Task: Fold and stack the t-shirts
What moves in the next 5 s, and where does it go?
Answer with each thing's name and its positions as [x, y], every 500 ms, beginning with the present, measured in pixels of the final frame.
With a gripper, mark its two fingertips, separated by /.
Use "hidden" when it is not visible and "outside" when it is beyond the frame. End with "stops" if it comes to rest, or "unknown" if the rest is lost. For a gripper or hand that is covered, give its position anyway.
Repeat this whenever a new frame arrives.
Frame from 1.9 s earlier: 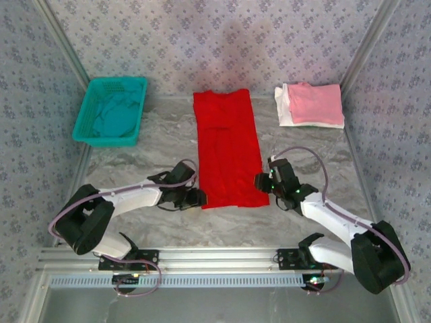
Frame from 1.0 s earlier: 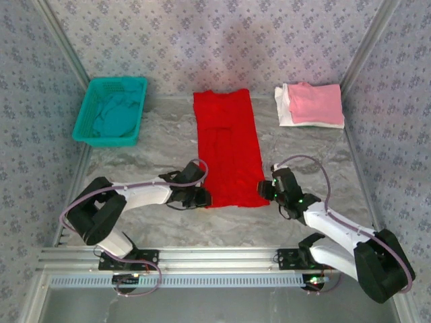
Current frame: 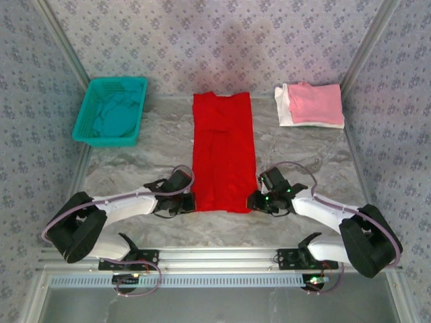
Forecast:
red t-shirt: [224, 153] [221, 149] [219, 144] [218, 140] [218, 135] stops
robot's left gripper: [193, 208]/[193, 208] [187, 216]/[187, 216] [193, 186]/[193, 186] [190, 154]/[190, 154] [188, 141]/[189, 141] [178, 126]/[183, 125] [194, 149]/[198, 148] [190, 126]/[194, 125] [193, 120]/[197, 120] [202, 133]/[205, 133] [192, 138]/[198, 137]
robot's right gripper: [248, 205]/[255, 207] [248, 209]/[249, 209] [247, 187]/[247, 187] [247, 156]/[248, 156] [244, 140]/[246, 141] [246, 127]/[253, 129] [235, 147]/[239, 148] [237, 130]/[241, 131] [233, 124]/[238, 126] [218, 140]/[222, 141] [216, 134]/[222, 137]

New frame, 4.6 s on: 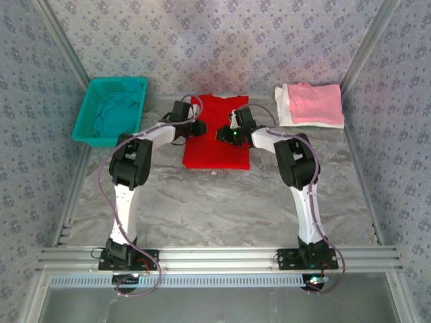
red t-shirt: [218, 133] [218, 133] [218, 133] [218, 133] [218, 133] [218, 133] [218, 133] [218, 135] [217, 135] [215, 138] [213, 146]
robot's left gripper: [202, 130]/[205, 129] [188, 137]/[195, 136] [175, 163]/[180, 161] [180, 161]/[185, 159] [185, 161]/[190, 159] [186, 161]/[191, 160] [192, 163]/[193, 162] [188, 166]/[188, 166] [187, 167]/[187, 167] [186, 167]/[186, 167] [181, 184]/[181, 184]
robot's right gripper: [217, 137]/[222, 138] [217, 133]/[223, 136] [236, 160]/[244, 161] [238, 166]/[247, 166] [243, 160]/[258, 159] [243, 160]/[259, 159] [246, 161]/[261, 161] [250, 159]/[262, 162] [241, 167]/[251, 169] [240, 169]/[243, 170] [246, 184]/[246, 184]

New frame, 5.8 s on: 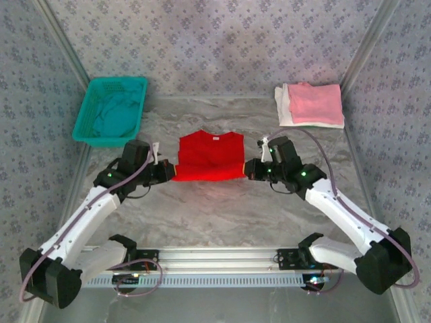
red t-shirt: [211, 157] [211, 157] [211, 155] [210, 153] [210, 153] [210, 150] stops
robot's left gripper: [174, 171]/[174, 171] [177, 157]/[177, 157] [178, 144]/[178, 144] [174, 133]/[182, 131] [181, 138]/[189, 137] [185, 136]/[191, 134] [182, 134]/[188, 132] [187, 154]/[192, 152] [185, 149]/[191, 147] [194, 144]/[200, 144] [193, 148]/[198, 147]
robot's right gripper: [244, 169]/[245, 169] [247, 159]/[247, 160] [243, 146]/[244, 146] [238, 129]/[244, 132] [231, 135]/[237, 137] [228, 135]/[232, 137] [230, 132]/[236, 135] [224, 158]/[229, 160] [225, 153]/[233, 155] [242, 148]/[257, 154] [236, 150]/[251, 155]

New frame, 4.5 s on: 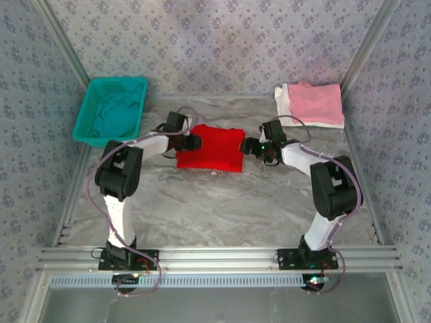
red t-shirt: [211, 148] [211, 148] [211, 148] [216, 145] [243, 127] [271, 109] [289, 99] [301, 97] [304, 102] stops
robot's left gripper: [194, 145]/[200, 144] [193, 148]/[198, 147] [193, 148]/[198, 146] [192, 148]/[198, 146] [179, 141]/[191, 138] [157, 145]/[174, 141] [157, 149]/[175, 146] [157, 149]/[175, 146] [143, 143]/[163, 138] [114, 162]/[136, 155] [118, 158]/[142, 155]
robot's right gripper: [242, 148]/[257, 154] [236, 150]/[251, 155] [238, 149]/[245, 152] [230, 144]/[237, 148] [228, 141]/[228, 141] [271, 93]/[272, 93] [300, 85]/[301, 84] [321, 81]/[322, 81] [332, 90]/[356, 89] [310, 135]/[334, 141] [289, 152]/[312, 154]

